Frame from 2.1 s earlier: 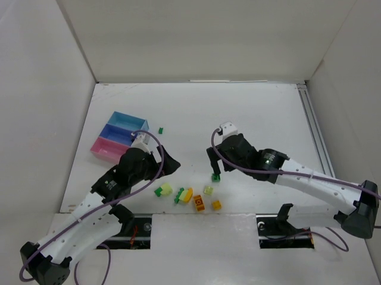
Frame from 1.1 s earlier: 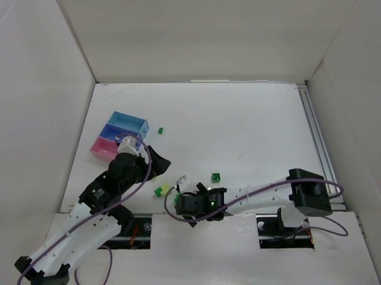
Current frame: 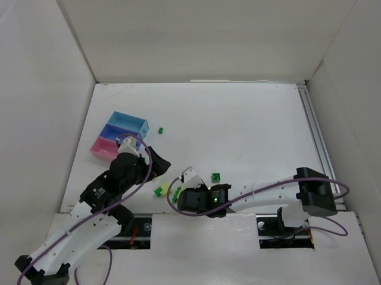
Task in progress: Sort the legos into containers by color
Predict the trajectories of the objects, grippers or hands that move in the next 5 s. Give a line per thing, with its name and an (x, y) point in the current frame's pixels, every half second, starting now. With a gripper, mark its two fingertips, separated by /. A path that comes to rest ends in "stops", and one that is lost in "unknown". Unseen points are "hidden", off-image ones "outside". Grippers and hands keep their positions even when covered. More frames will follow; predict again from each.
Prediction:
long orange-yellow brick: hidden (184, 182) (162, 151) (142, 119) (129, 113) hidden (136, 127) stops
robot's left gripper: (151, 171)/(169, 163) (153, 168)/(171, 161) (139, 161)/(156, 149) (135, 164)/(152, 148) (135, 159)/(154, 146) (136, 158)/(155, 146) (146, 157)/(167, 149) (164, 176)/(182, 173) (173, 183)/(184, 181) (177, 185)/(184, 184) (176, 186)/(182, 185)
robot's right gripper: (197, 201)/(203, 196) (190, 189)/(192, 182) (181, 166)/(184, 158) (142, 125)/(146, 119) (131, 122)/(135, 117) (129, 125)/(136, 116) (136, 121)/(150, 107) (203, 116)/(222, 110) (213, 137)/(224, 134) (222, 142)/(231, 141) (223, 145)/(232, 144)

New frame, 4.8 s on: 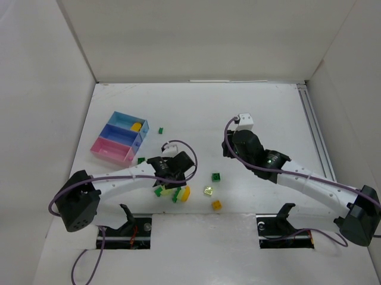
rounded yellow brick with black stripes: (186, 194) (186, 195) (186, 197) (194, 170) (199, 149) (199, 143) (202, 140) (202, 139) (224, 129) (226, 130) (228, 127)
lime green brick: (181, 194) (181, 195) (182, 197) (190, 171) (193, 152) (194, 147) (196, 145) (197, 144) (218, 135) (221, 136) (224, 133)
long flat dark green brick: (177, 195) (176, 195) (177, 199) (186, 174) (190, 155) (190, 151) (193, 149) (193, 149) (176, 150) (129, 138) (123, 136)
robot's left gripper: (175, 184)/(181, 183) (178, 188)/(183, 187) (177, 190)/(180, 190) (185, 168)/(188, 167) (186, 139)/(189, 138) (187, 138)/(190, 137) (190, 136)/(193, 135) (190, 136)/(193, 135) (172, 141)/(175, 140) (117, 129)/(119, 126) (113, 128)/(115, 125)
robot's right gripper: (223, 143)/(231, 142) (224, 146)/(233, 145) (226, 148)/(234, 147) (213, 155)/(228, 148) (200, 163)/(211, 149) (193, 156)/(203, 145) (194, 148)/(200, 143) (195, 146)/(199, 142) (221, 132)/(226, 128) (219, 137)/(224, 133) (222, 134)/(227, 130)

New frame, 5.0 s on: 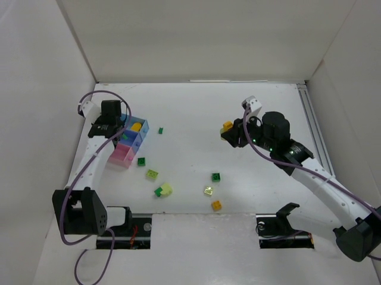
rounded yellow brick with black stripes: (228, 127) (228, 127) (227, 125) (227, 124) (227, 123) (227, 123) (227, 124) (214, 133) (211, 139) (211, 139) (207, 139)
lime green brick: (224, 133) (224, 134) (223, 132) (224, 130) (224, 129) (224, 129) (223, 130) (212, 141) (210, 148) (209, 147) (207, 147)
robot's left gripper: (113, 128)/(115, 125) (115, 129)/(117, 127) (117, 128)/(119, 126) (116, 127)/(118, 124) (112, 130)/(113, 127) (112, 135)/(117, 128) (110, 134)/(123, 117) (164, 118)/(182, 117) (199, 129)/(208, 140) (204, 133)/(209, 144) (205, 140)/(207, 150)
robot's right gripper: (222, 134)/(227, 130) (222, 134)/(228, 131) (221, 132)/(226, 129) (221, 131)/(227, 127) (222, 130)/(228, 127) (222, 130)/(228, 127) (222, 130)/(228, 127) (209, 142)/(211, 136) (209, 148)/(208, 142) (209, 150)/(208, 144) (206, 146)/(205, 140)

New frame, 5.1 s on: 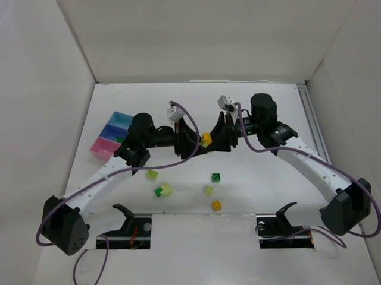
rounded yellow brick with black stripes: (207, 139) (205, 140) (206, 140) (207, 141) (206, 141) (206, 140) (205, 140) (205, 137) (204, 135) (219, 126) (225, 117)
lime green brick: (206, 147) (205, 148) (206, 148) (206, 148) (205, 148) (205, 148) (205, 148) (204, 146) (204, 144) (195, 143) (145, 128)
robot's left gripper: (205, 140)/(207, 150) (206, 142)/(207, 149) (206, 142)/(208, 149) (206, 143)/(208, 149) (202, 140)/(204, 144) (203, 139)/(204, 143) (200, 135)/(205, 145) (200, 135)/(204, 144) (201, 137)/(203, 141) (193, 136)/(196, 139) (143, 123)/(149, 120)
robot's right gripper: (204, 149)/(203, 142) (203, 150)/(202, 143) (205, 151)/(203, 144) (204, 151)/(203, 144) (204, 150)/(203, 143) (204, 149)/(202, 143) (204, 150)/(202, 144) (203, 148)/(201, 142) (202, 145)/(201, 139) (213, 136)/(212, 131) (219, 126)/(222, 121)

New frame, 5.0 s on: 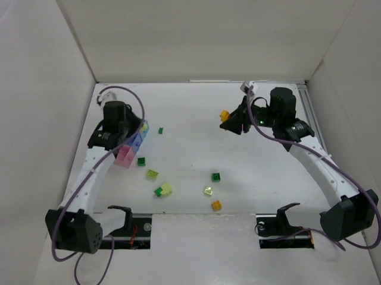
rounded yellow brick with black stripes: (225, 116) (230, 119) (232, 121) (233, 121) (232, 122) (224, 126) (176, 119) (132, 112) (126, 111) hidden hidden
lime green brick: (143, 127) (122, 145) (120, 151) (122, 152) stops
robot's left gripper: (136, 125)/(141, 121) (110, 149)/(114, 143) (111, 152)/(115, 144) (109, 154)/(117, 140) (108, 153)/(121, 134) (118, 145)/(134, 128) (119, 147)/(133, 128) (110, 151)/(121, 130) stops
robot's right gripper: (220, 125)/(223, 120) (227, 126)/(232, 122) (227, 128)/(232, 125) (228, 129)/(233, 125) (229, 130)/(234, 127) (220, 134)/(225, 131) (164, 117)/(168, 112) (128, 120)/(132, 115) (123, 118)/(128, 113) (121, 118)/(129, 110) (123, 123)/(131, 114)

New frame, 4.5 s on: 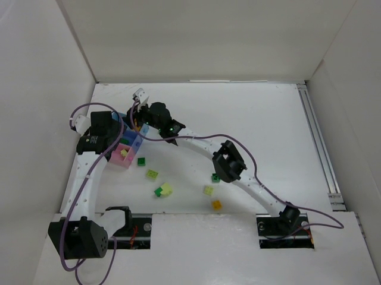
robot's left gripper: (109, 151)/(121, 130) (109, 151)/(121, 130) (110, 150)/(124, 131) (137, 146)/(157, 134) (160, 168)/(183, 163) (205, 166)/(227, 171) (211, 176)/(226, 180) (215, 177)/(222, 178) (185, 147)/(192, 145) (130, 133)/(135, 128) (121, 137)/(126, 132)
robot's right gripper: (121, 118)/(129, 110) (123, 123)/(131, 114) (124, 121)/(133, 111) (182, 115)/(197, 105) (215, 145)/(232, 137) (258, 152)/(279, 157) (273, 151)/(294, 161) (274, 152)/(295, 161) (262, 149)/(283, 154) (250, 147)/(270, 147) (252, 144)/(273, 145)

